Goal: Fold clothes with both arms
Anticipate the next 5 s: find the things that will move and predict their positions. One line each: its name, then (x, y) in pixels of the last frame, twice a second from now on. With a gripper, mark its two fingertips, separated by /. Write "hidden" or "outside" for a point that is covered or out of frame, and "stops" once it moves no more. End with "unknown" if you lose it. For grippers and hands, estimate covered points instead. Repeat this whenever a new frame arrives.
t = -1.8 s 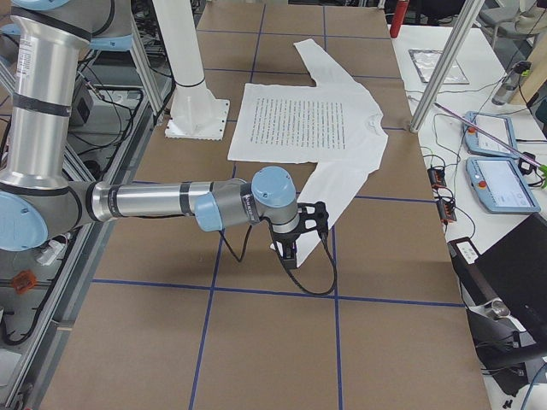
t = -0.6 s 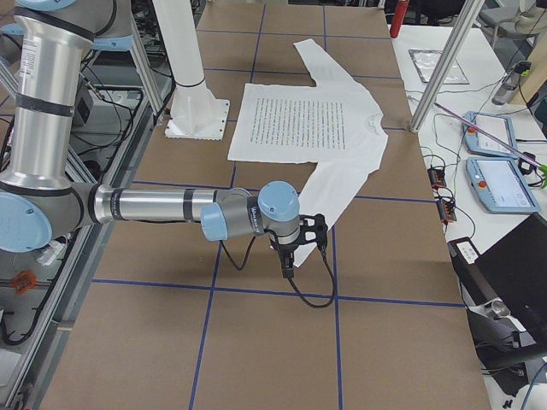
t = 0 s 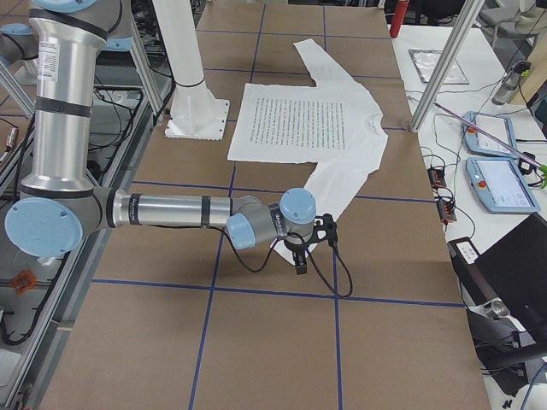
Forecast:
white printed long-sleeve shirt: (318, 136) (318, 136) (318, 136) (318, 136) (318, 136) (318, 135) (318, 134) (318, 130) (317, 125) (315, 122) (313, 119)
robot's right gripper: (297, 242)/(302, 269) (298, 246)/(301, 268) (292, 246)/(293, 268) (293, 250)/(294, 269) (293, 255)/(293, 268) (293, 261)/(293, 261) (302, 228)/(302, 228) (314, 156)/(314, 156) (321, 105)/(320, 106) (322, 78)/(322, 79) (321, 74)/(321, 74)

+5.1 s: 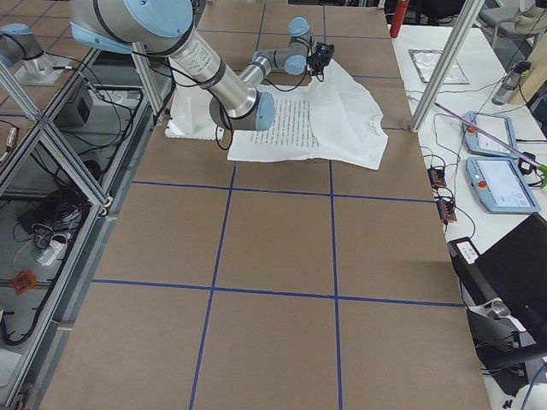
robot's left gripper: outside outside outside/(307, 0) (315, 5)/(309, 11) (314, 26)/(310, 31) (314, 32)/(312, 37) (313, 35)/(312, 39) (312, 36)/(310, 40) (311, 38)/(310, 42) stops
robot's right gripper: (321, 73)/(320, 74) (319, 72)/(319, 73) (322, 65)/(317, 77) (322, 69)/(315, 86) (318, 96)/(311, 115) (315, 110)/(309, 130) stops

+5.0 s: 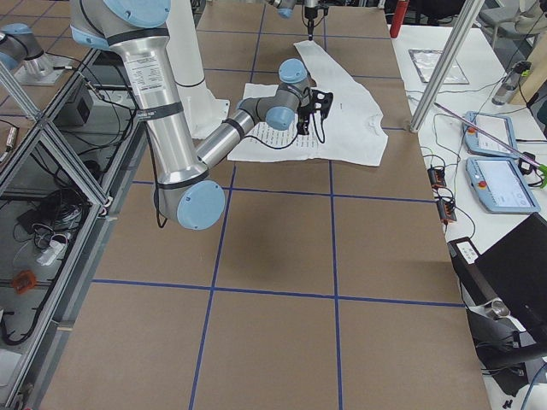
robot's left gripper: (310, 40)/(310, 40) (312, 40)/(312, 40) (323, 39)/(323, 39) (329, 62)/(329, 62) (321, 93)/(321, 93) (310, 119)/(310, 119) (303, 131)/(303, 131) (303, 136)/(303, 136) (302, 135)/(305, 135) (302, 114)/(304, 115) (307, 89)/(307, 91)
robot's right gripper: (314, 114)/(307, 133) (313, 114)/(306, 133) (308, 120)/(301, 140) (306, 137)/(300, 157) (305, 151)/(300, 171) (300, 161)/(296, 183) (300, 165)/(295, 187) (300, 167)/(295, 189) (301, 168)/(296, 190) (295, 147)/(286, 167) (269, 139)/(258, 156)

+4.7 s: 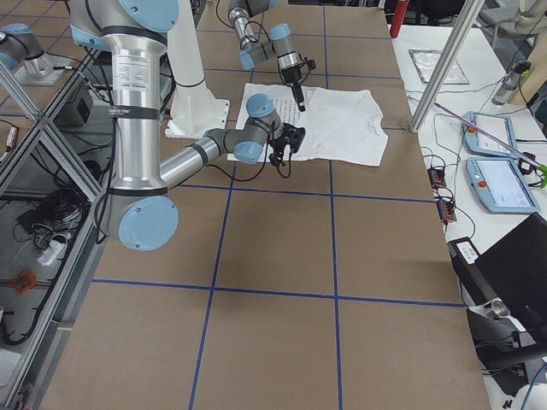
robot's left gripper: (302, 102)/(303, 104) (309, 87)/(308, 89) (309, 86)/(308, 89) (309, 86)/(308, 89) (308, 86)/(308, 89) (308, 87)/(308, 89) (306, 85)/(306, 87) (280, 82)/(282, 85) (262, 82)/(265, 85) (254, 83)/(256, 87) (247, 82)/(250, 87)
robot's right gripper: (285, 141)/(276, 160) (262, 137)/(250, 153) (247, 139)/(234, 153) (239, 146)/(228, 158) (235, 151)/(228, 159) (231, 157)/(231, 157) (230, 153)/(230, 153) stops

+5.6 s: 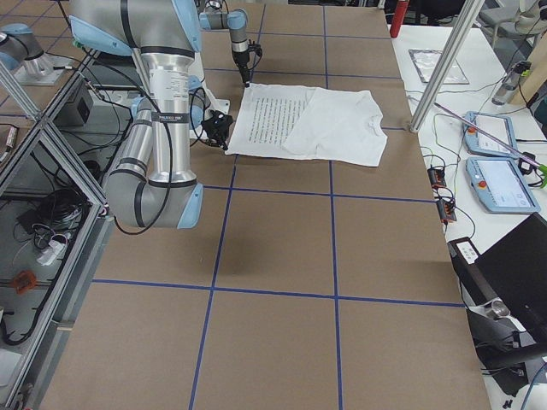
white printed long-sleeve shirt: (307, 125) (307, 125) (306, 124) (303, 123) (303, 123) (304, 124) (316, 125) (327, 125) (332, 125) (336, 125) (338, 124)
robot's left gripper: (245, 83)/(248, 88) (246, 85)/(247, 86) (246, 84)/(246, 84) (241, 81)/(241, 81) (231, 82)/(232, 82) (244, 74)/(245, 74) (280, 71)/(280, 72) (314, 69)/(314, 70) (337, 74)/(337, 74) (346, 79)/(346, 79) (352, 82)/(352, 82)
robot's right gripper: (226, 150)/(226, 150) (226, 150)/(226, 150) (226, 149)/(226, 150) (224, 151)/(224, 151) (222, 152)/(222, 152) (235, 145)/(235, 145) (265, 137)/(265, 137) (300, 139)/(300, 139) (331, 149)/(331, 149) (349, 155)/(349, 155) (357, 157)/(357, 157)

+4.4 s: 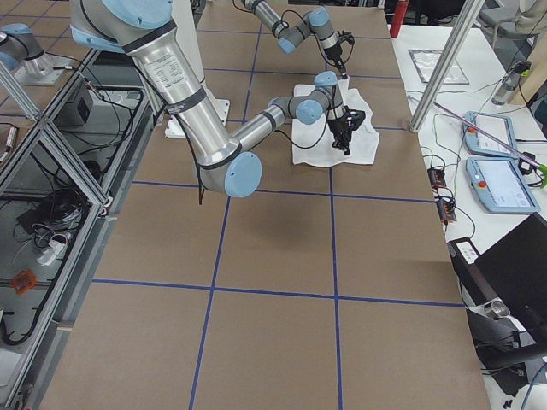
robot's left gripper: (345, 78)/(345, 79) (351, 81)/(351, 82) (355, 83)/(355, 83) (362, 77)/(362, 77) (366, 72)/(366, 72) (365, 74)/(365, 74) (364, 77)/(365, 78) (365, 77)/(366, 78) (365, 75)/(367, 77) (364, 73)/(366, 75) (361, 71)/(363, 73)
robot's right gripper: (347, 155)/(347, 155) (356, 156)/(356, 156) (358, 159)/(358, 159) (369, 151)/(369, 151) (374, 151)/(374, 151) (370, 153)/(370, 153) (369, 155)/(369, 155) (370, 152)/(369, 154) (370, 144)/(364, 153) (372, 153)/(367, 161) (351, 148)/(344, 157)

